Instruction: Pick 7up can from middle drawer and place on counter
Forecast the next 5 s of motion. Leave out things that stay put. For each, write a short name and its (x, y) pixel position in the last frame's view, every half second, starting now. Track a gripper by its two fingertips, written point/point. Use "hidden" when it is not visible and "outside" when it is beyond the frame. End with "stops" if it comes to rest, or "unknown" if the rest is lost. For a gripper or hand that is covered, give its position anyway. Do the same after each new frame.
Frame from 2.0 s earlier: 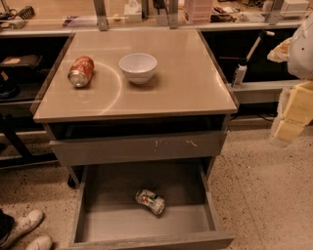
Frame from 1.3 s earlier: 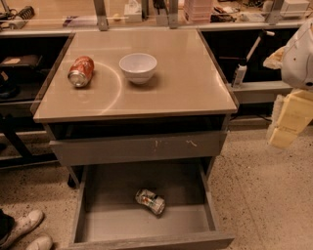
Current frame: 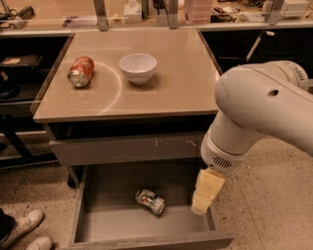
yellow-fingered robot gripper: (197, 213)/(212, 145) (188, 215)/(203, 151) (160, 219)/(175, 166) (158, 220)/(173, 168) (153, 223)/(167, 173) (149, 223)/(164, 175) (145, 223)/(160, 177) (145, 222)/(160, 178) (145, 217)/(161, 178) stops

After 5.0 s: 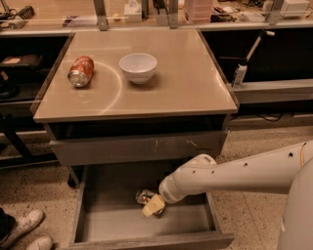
yellow-fingered robot gripper: (144, 215)/(160, 178) (143, 214)/(160, 180) (142, 214)/(160, 182) (139, 214)/(157, 183) (131, 214)/(148, 184) (132, 212)/(147, 185) (137, 207)/(147, 193) (139, 205)/(147, 195) (139, 205)/(147, 196) (138, 205)/(146, 195) (143, 201)/(152, 191)

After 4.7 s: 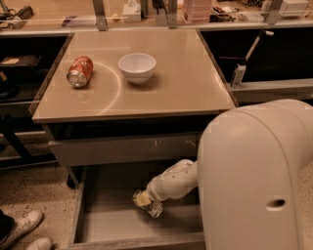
7up can: (148, 204) (155, 201) (162, 195) (168, 188) (176, 178) (184, 165) (191, 154) (201, 146) (212, 133) (222, 117) (219, 91)
yellow-fingered robot gripper: (137, 204)/(146, 193) (145, 200)/(154, 190) (151, 194)/(161, 183) (157, 186)/(167, 175) (163, 175)/(174, 164) (170, 162)/(181, 150) (177, 151)/(189, 138) (185, 142)/(198, 129) (195, 129)/(209, 115) (204, 111)/(219, 98) (202, 86)/(217, 73)

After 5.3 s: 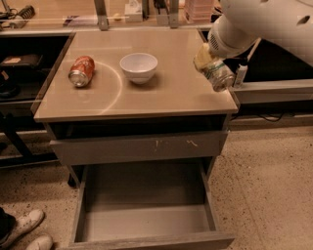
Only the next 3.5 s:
7up can: (214, 71) (198, 65) (192, 67) (190, 73) (188, 78) (189, 78) (193, 77) (197, 76)
yellow-fingered robot gripper: (197, 66)/(212, 54) (183, 60)/(197, 49) (177, 62)/(190, 52) (175, 68)/(188, 57) (174, 74)/(187, 62) (175, 73)/(188, 62) (177, 72)/(191, 60) (166, 74)/(196, 52)

